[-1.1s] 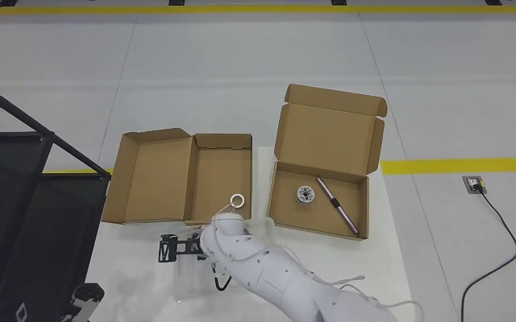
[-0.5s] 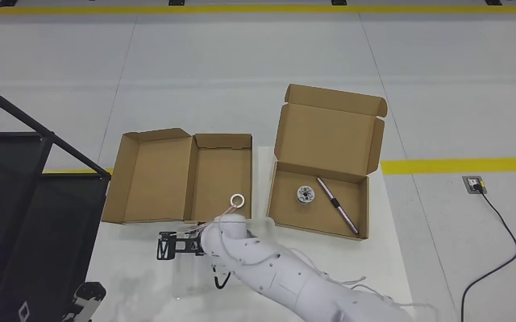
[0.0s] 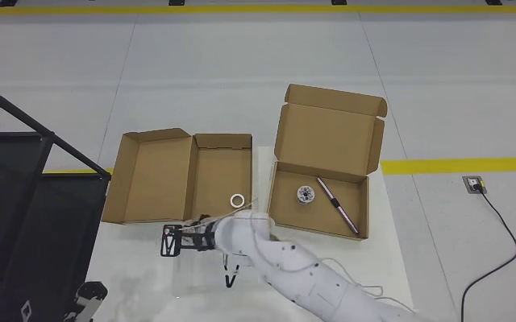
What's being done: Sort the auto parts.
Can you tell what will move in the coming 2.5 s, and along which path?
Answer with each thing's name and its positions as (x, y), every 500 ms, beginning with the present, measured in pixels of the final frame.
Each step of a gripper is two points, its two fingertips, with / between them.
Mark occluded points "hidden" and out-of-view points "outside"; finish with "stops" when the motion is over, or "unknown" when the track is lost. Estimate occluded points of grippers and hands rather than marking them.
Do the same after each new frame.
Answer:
right gripper: (190, 241)/(193, 221) (204, 218)/(212, 200) (211, 215)/(221, 198) (207, 212)/(219, 195) (200, 209)/(214, 191) (195, 207)/(210, 188)

